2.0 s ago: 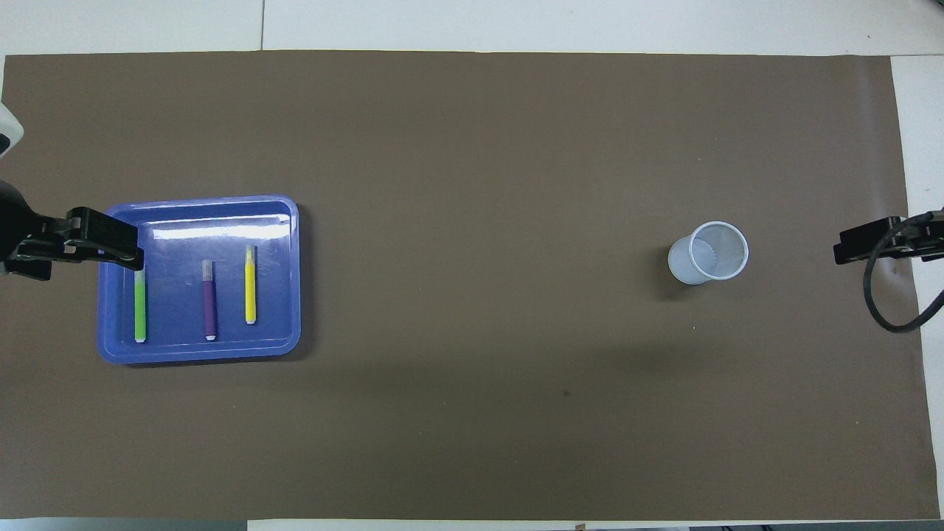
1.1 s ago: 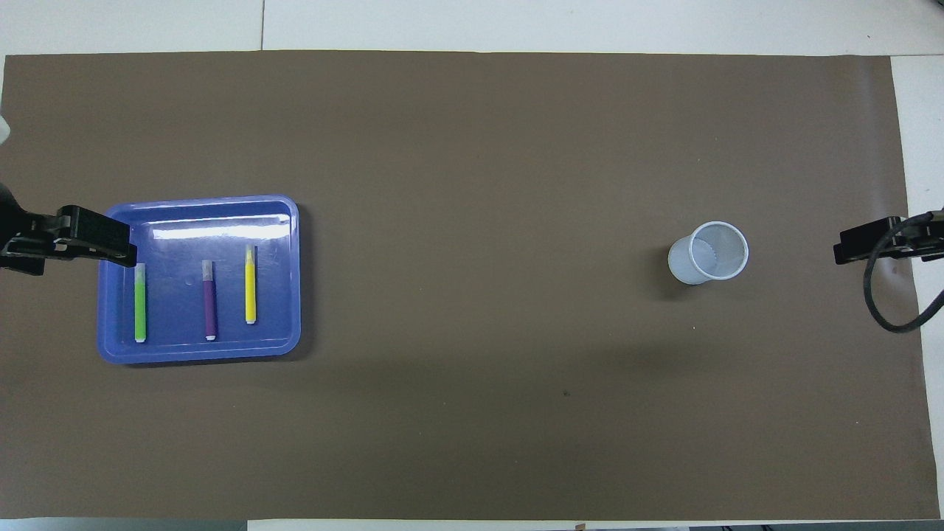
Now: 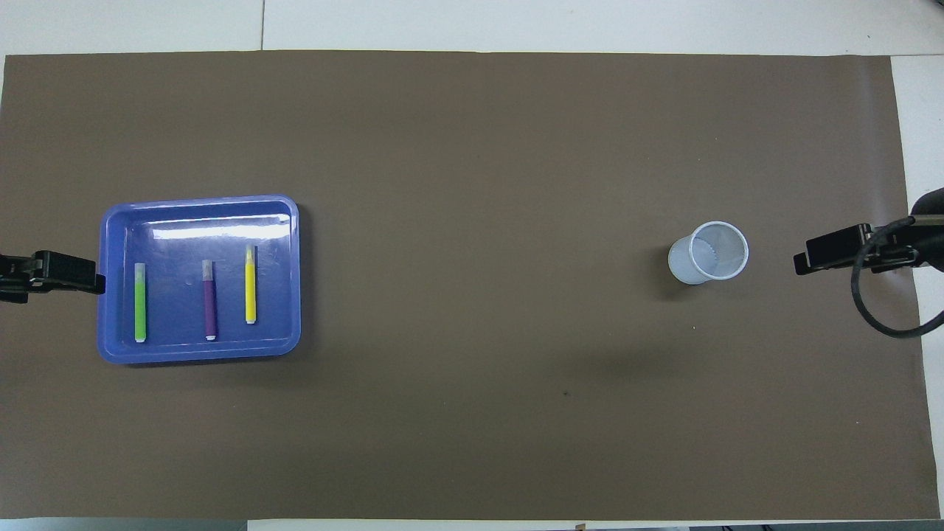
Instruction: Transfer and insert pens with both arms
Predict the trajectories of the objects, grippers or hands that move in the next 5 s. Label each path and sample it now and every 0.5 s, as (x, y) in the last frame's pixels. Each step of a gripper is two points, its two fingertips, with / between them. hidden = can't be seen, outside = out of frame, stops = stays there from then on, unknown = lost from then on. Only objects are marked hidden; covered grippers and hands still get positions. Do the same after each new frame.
green pen: (140, 302) (140, 302) (140, 302) (140, 302) (140, 302) (142, 302) (144, 302) (131, 290) (165, 264) (285, 242) (394, 248)
robot's left gripper: (96, 284)/(23, 293) (146, 293)/(89, 299) (172, 285)/(120, 287) (173, 285)/(123, 286) (168, 284)/(127, 285) (157, 284)/(135, 284) (149, 283)/(140, 283) (140, 274)/(130, 274) (145, 240)/(135, 244) (268, 224)/(263, 236) (394, 244)/(393, 256)
robot's right gripper: (869, 265)/(799, 266) (781, 270)/(727, 253) (664, 285)/(615, 254) (640, 296)/(597, 261) (634, 299)/(590, 266) (628, 302)/(584, 269) (623, 305)/(578, 272) (623, 305)/(578, 272) (614, 302)/(570, 268) (599, 296)/(558, 258) (550, 299)/(505, 268)

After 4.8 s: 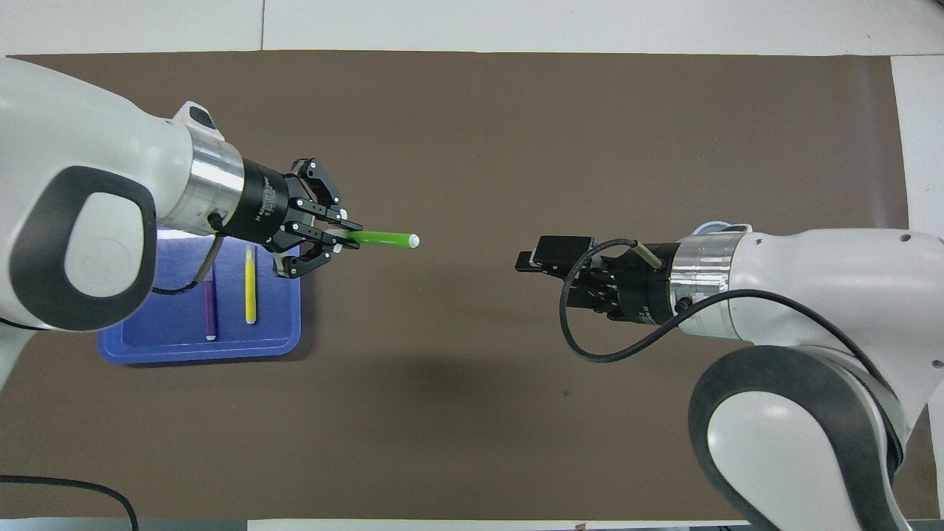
green pen: (372, 237) (434, 267) (455, 270) (460, 273) (460, 271) (459, 271) (459, 277) (500, 282) (619, 260) (709, 235) (728, 239)
robot's left gripper: (355, 229)/(353, 241) (419, 261)/(419, 274) (433, 266)/(434, 278) (440, 269)/(441, 282) (440, 269)/(441, 281) (439, 268)/(440, 280) (439, 268)/(440, 280) (429, 239)/(434, 302) (382, 218)/(381, 287) (289, 226)/(264, 285) (205, 260)/(155, 286)
robot's right gripper: (565, 296)/(520, 264) (520, 298)/(476, 267) (503, 293)/(464, 265) (499, 282)/(466, 258) (496, 275)/(465, 252) (483, 268)/(472, 259) (482, 267)/(473, 260) (496, 278)/(487, 273) (641, 243)/(629, 245) (732, 209)/(719, 213) (745, 223)/(733, 226)

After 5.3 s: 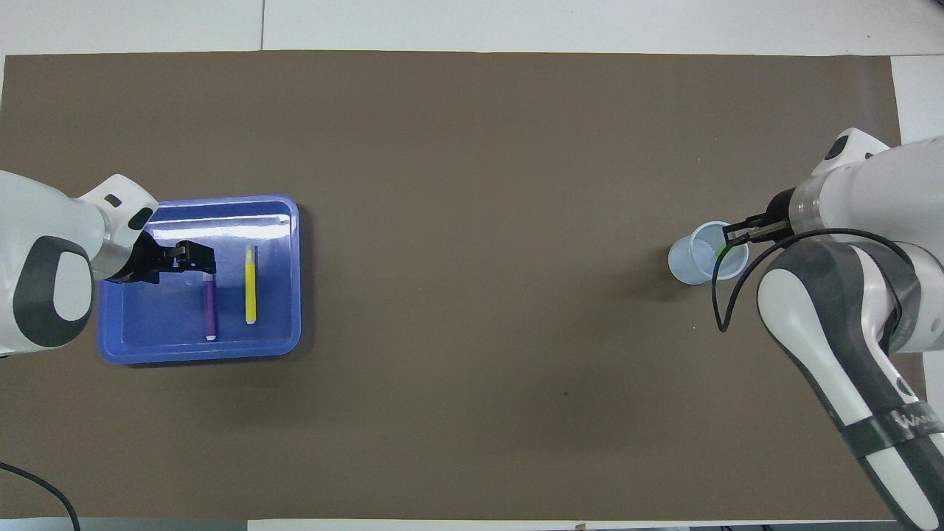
purple pen: (208, 299) (208, 299) (205, 300) (199, 302) (193, 300) (195, 279) (300, 247) (391, 241) (443, 251) (462, 258) (463, 256)
robot's left gripper: (210, 266)/(158, 275) (221, 275)/(175, 277) (217, 281)/(187, 282) (207, 281)/(197, 281) (193, 281)/(184, 282) (192, 252)/(183, 257) (286, 230)/(281, 241) (375, 226)/(374, 238) (435, 250)/(437, 263) (443, 253)/(445, 266) (445, 251)/(447, 264)
robot's right gripper: (738, 232)/(728, 235) (726, 240)/(714, 243) (748, 234)/(703, 246) (737, 225)/(683, 233) (719, 234)/(671, 221) (657, 259)/(616, 226) (604, 261)/(564, 221) (559, 258)/(517, 220) (518, 265)/(473, 233) (507, 264)/(467, 237) (502, 258)/(472, 237)

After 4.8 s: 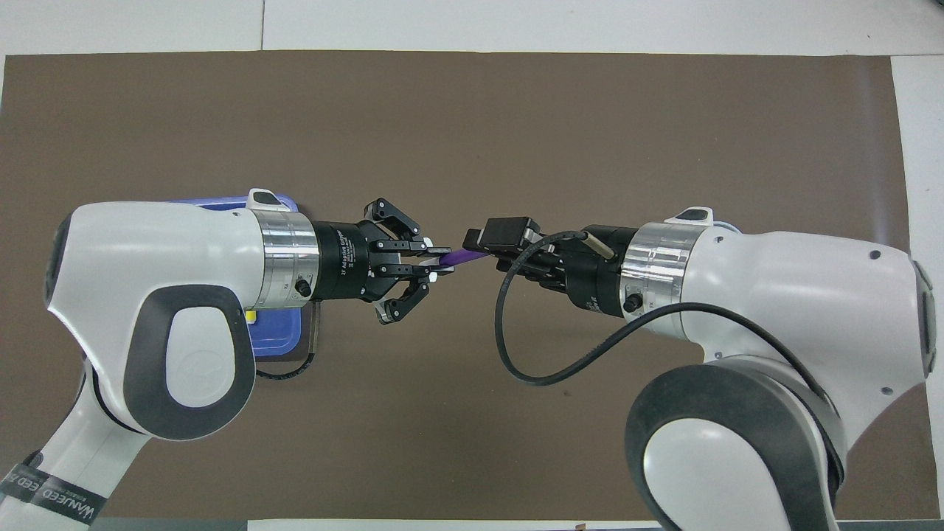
purple pen: (463, 257) (462, 254) (462, 249) (460, 246) (460, 246) (462, 245) (460, 246) (599, 249) (695, 246) (727, 241) (725, 244)
robot's left gripper: (445, 252)/(447, 264) (443, 249)/(445, 262) (442, 246)/(445, 259) (441, 243)/(444, 256) (441, 242)/(443, 255) (441, 241)/(444, 254) (424, 211)/(438, 272) (383, 185)/(396, 259) (317, 207)/(303, 273) (275, 242)/(238, 286) (255, 268)/(203, 279)
robot's right gripper: (500, 260)/(469, 239) (503, 255)/(476, 236) (506, 243)/(481, 225) (504, 243)/(480, 225) (497, 240)/(483, 230) (496, 236)/(487, 229) (502, 235)/(493, 228) (626, 233)/(616, 232) (740, 223)/(728, 229) (751, 215)/(740, 221) (741, 222)/(731, 227)

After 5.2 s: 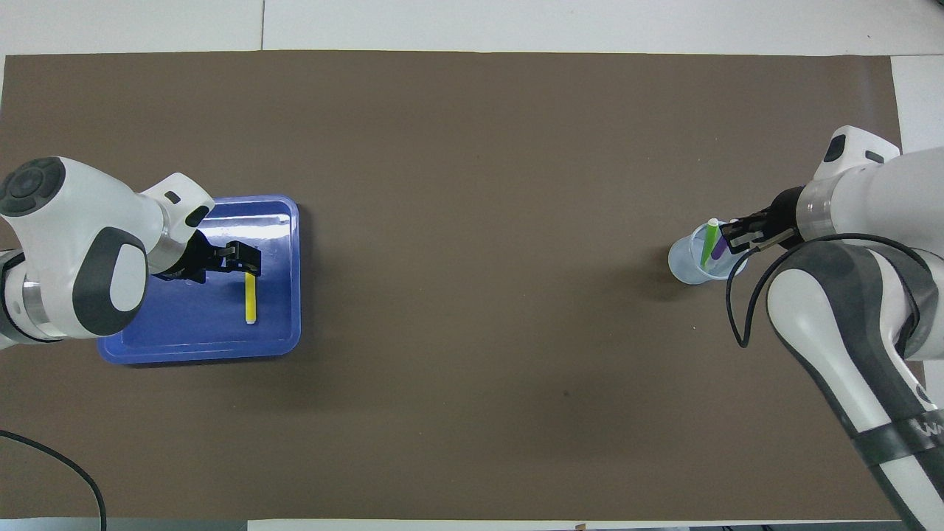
purple pen: (721, 245) (701, 246) (702, 246) (702, 246) (702, 246) hidden hidden hidden hidden hidden hidden
yellow pen: (249, 285) (249, 285) (249, 285) (249, 285) (246, 286) (224, 280) (261, 258) (368, 235) (437, 236) (469, 249) (479, 253)
robot's left gripper: (255, 268)/(203, 275) (262, 271)/(216, 273) (267, 276)/(227, 276) (263, 278)/(235, 278) (251, 278)/(242, 278) (230, 276)/(221, 277) (253, 245)/(245, 253) (362, 227)/(359, 239) (434, 228)/(435, 241) (464, 246)/(466, 259) (468, 248)/(471, 261)
robot's right gripper: (734, 227)/(723, 232) (744, 220)/(707, 237) (748, 233)/(693, 239) (721, 262)/(672, 241) (705, 262)/(657, 232) (685, 259)/(638, 228) (650, 279)/(606, 247) (620, 268)/(577, 231) (565, 264)/(522, 230) (528, 261)/(488, 232) (524, 253)/(493, 229)

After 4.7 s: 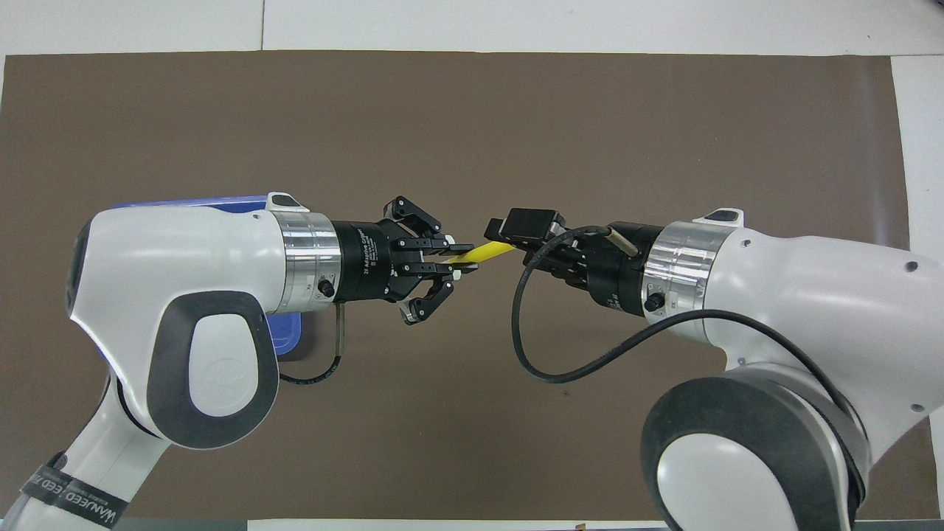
yellow pen: (478, 254) (479, 252) (478, 249) (478, 247) (481, 246) (489, 246) (487, 244) (482, 245) (539, 247) (646, 248) (726, 248)
robot's left gripper: (468, 249)/(470, 262) (468, 246)/(471, 259) (468, 242)/(472, 255) (469, 241)/(472, 254) (468, 238)/(472, 251) (478, 241)/(482, 254) (478, 239)/(481, 252) (475, 238)/(479, 251) (460, 213)/(479, 274) (386, 168)/(412, 238) (345, 163)/(361, 236)
robot's right gripper: (527, 256)/(491, 229) (524, 253)/(493, 230) (519, 251)/(494, 232) (519, 251)/(494, 232) (518, 244)/(498, 228) (518, 237)/(500, 221) (514, 237)/(500, 224) (514, 234)/(504, 226) (522, 244)/(512, 238) (701, 240)/(689, 244) (738, 230)/(727, 236)

